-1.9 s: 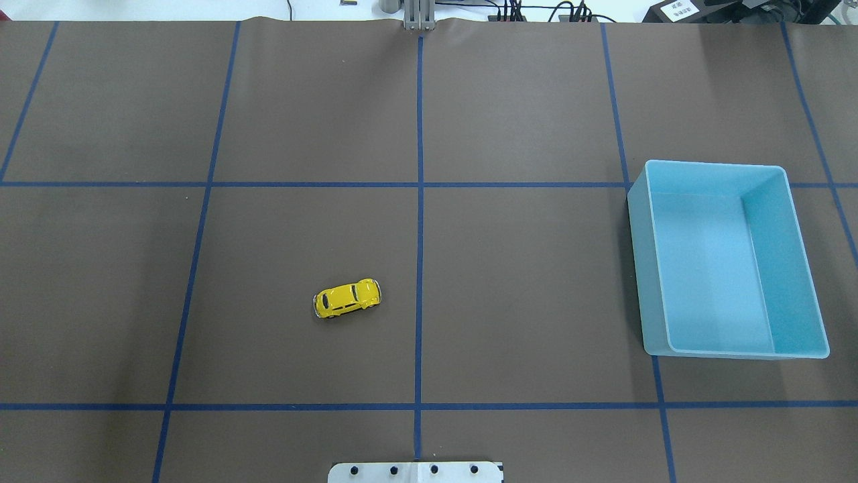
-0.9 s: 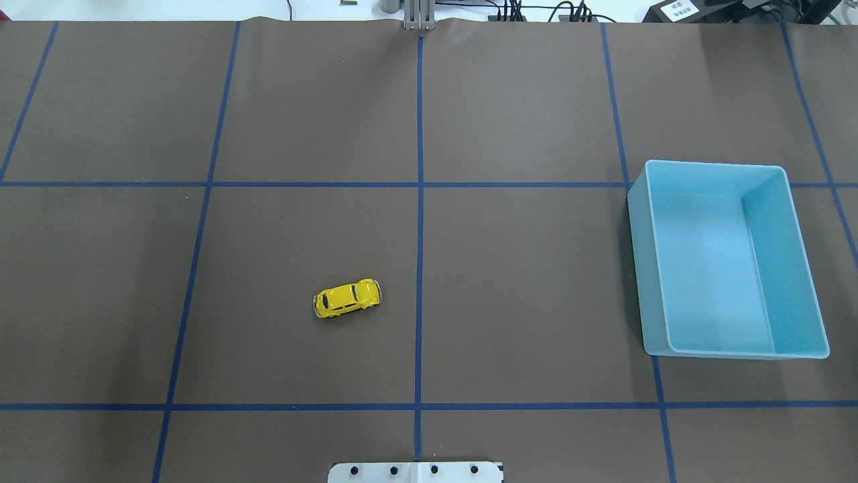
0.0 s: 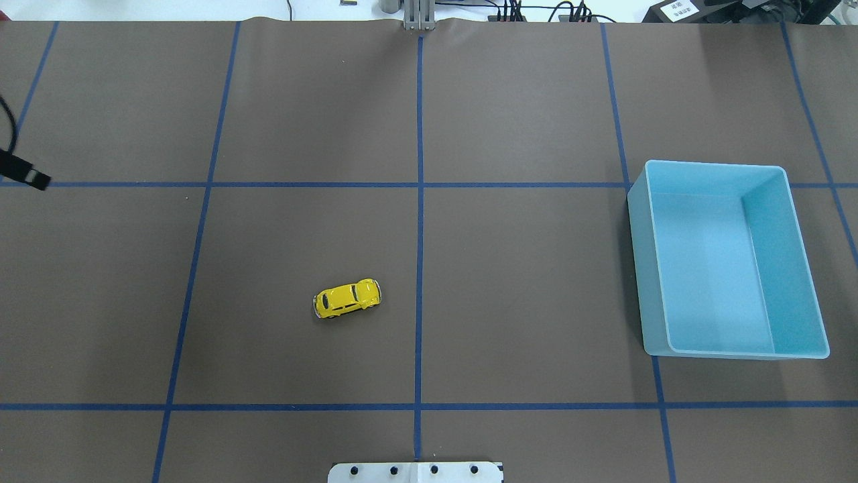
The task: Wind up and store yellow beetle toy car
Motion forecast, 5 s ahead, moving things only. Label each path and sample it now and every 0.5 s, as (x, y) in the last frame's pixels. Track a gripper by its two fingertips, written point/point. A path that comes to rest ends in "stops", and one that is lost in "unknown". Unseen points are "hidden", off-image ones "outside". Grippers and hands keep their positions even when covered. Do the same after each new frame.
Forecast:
robot's left gripper: (6, 168)/(47, 185) (205, 198)/(233, 233) (307, 247)/(329, 293) (322, 244)/(330, 297) (343, 250)/(346, 302) (354, 262)/(362, 312) (360, 271)/(367, 321) (360, 270)/(367, 319) (361, 268)/(369, 316) (362, 268)/(370, 316) (363, 276)/(372, 314)

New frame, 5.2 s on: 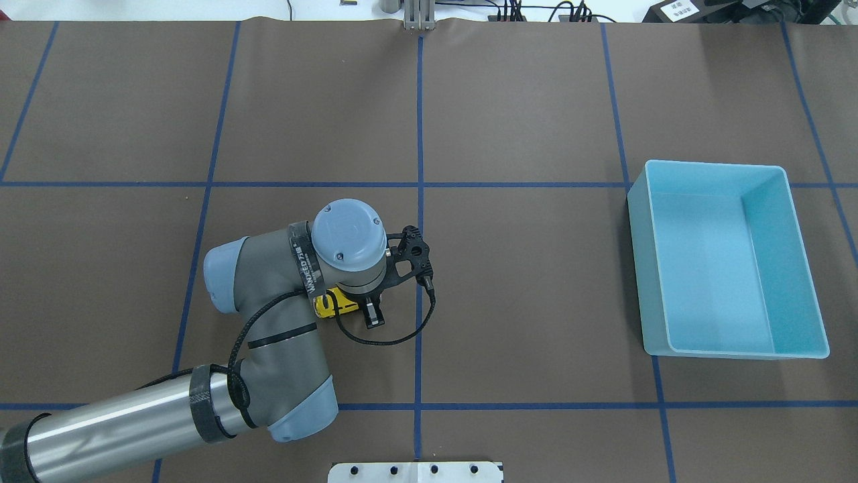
yellow beetle toy car: (347, 298) (347, 299) (320, 291) (263, 267) (229, 274) (216, 280) (206, 282) (202, 283) (199, 283) (197, 282) (192, 281)
robot's left gripper: (364, 279)/(373, 315) (366, 284)/(374, 310) (338, 272)/(345, 299) (284, 250)/(286, 278) (245, 260)/(245, 289) (240, 266)/(238, 294) (228, 269)/(225, 296) (224, 269)/(220, 296) stops

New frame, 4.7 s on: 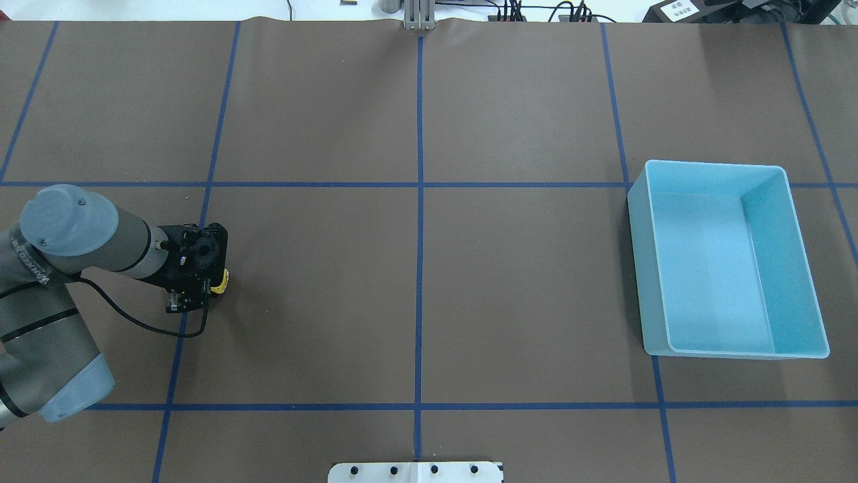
yellow beetle toy car: (196, 282) (190, 281) (185, 281) (179, 280) (172, 278) (163, 278) (152, 279) (146, 280) (140, 280) (142, 281) (165, 284)
robot's left gripper: (219, 268)/(215, 294) (214, 267)/(211, 293) (205, 268)/(202, 295) (202, 268)/(198, 294) (194, 267)/(191, 294) (185, 267)/(182, 294) (175, 268)/(171, 294) (168, 270)/(164, 297) (163, 270)/(159, 297) (159, 270)/(154, 296) (152, 255)/(145, 299)

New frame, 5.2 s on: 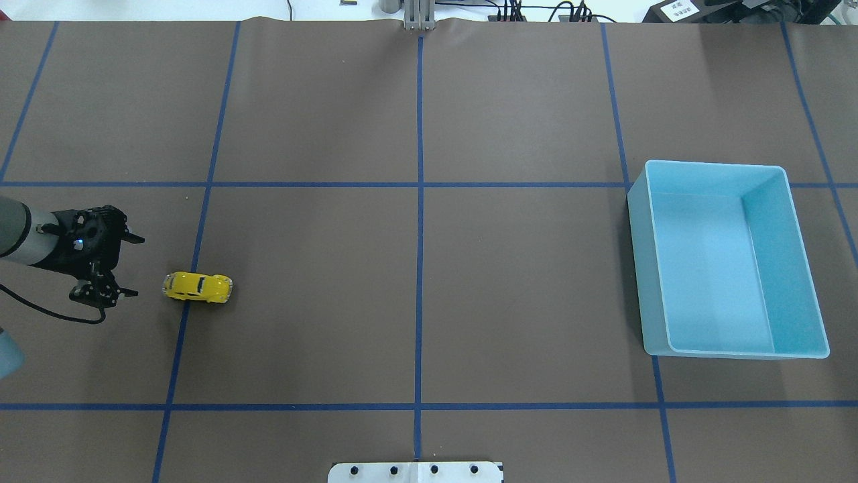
yellow beetle toy car: (197, 287) (324, 299) (393, 305) (397, 305) stops
robot's left gripper: (143, 244)/(136, 292) (105, 222)/(104, 270) (36, 197)/(56, 237) outside/(6, 223) outside outside outside outside outside stops
robot's right gripper: outside outside outside outside outside outside (748, 119)/(788, 92) (574, 184)/(598, 141) (496, 233)/(511, 182) (455, 281)/(466, 229) (415, 318)/(424, 265)

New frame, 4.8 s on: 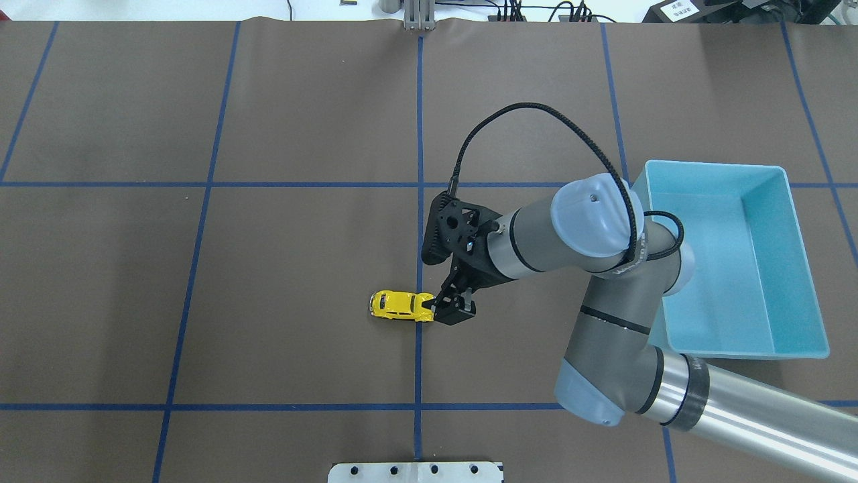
yellow beetle toy car: (404, 306) (404, 306) (404, 306) (404, 306) (404, 306) (404, 306) (404, 306) (404, 301) (408, 279) (437, 235) (538, 194)
robot's right gripper: (427, 303)/(437, 250) (406, 333)/(412, 280) (403, 331)/(407, 279) (394, 322)/(399, 272) (387, 318)/(392, 269) (389, 323)/(394, 274) (388, 327)/(397, 278) (392, 320)/(398, 284) (394, 294)/(398, 270) (424, 245)/(428, 220) (526, 190)/(531, 163)

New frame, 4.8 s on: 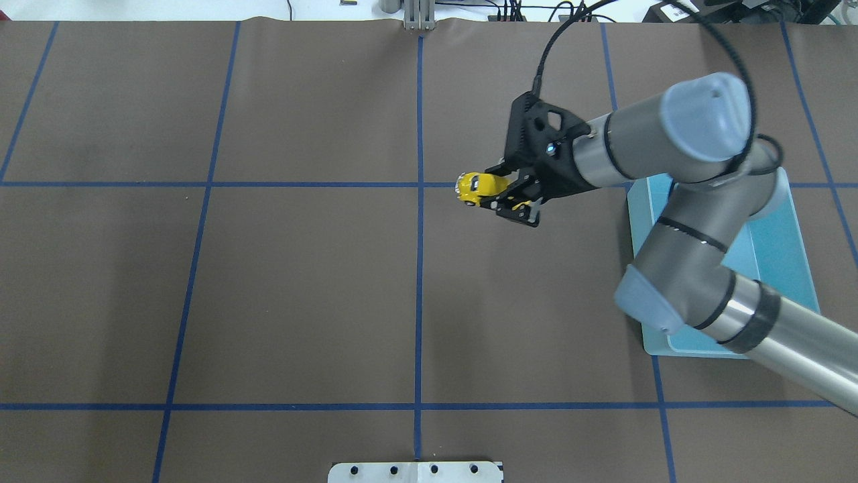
yellow beetle toy car: (493, 192) (632, 199) (753, 207) (738, 226) (694, 259) (694, 270) (694, 281) stops
robot's right gripper: (485, 202)/(489, 176) (631, 192)/(632, 164) (756, 222)/(751, 195) (734, 239)/(727, 215) (691, 271)/(684, 248) (684, 286)/(678, 263) (693, 298)/(687, 275) (701, 309)/(687, 262) (718, 270)/(711, 219) (769, 204)/(792, 169) outside

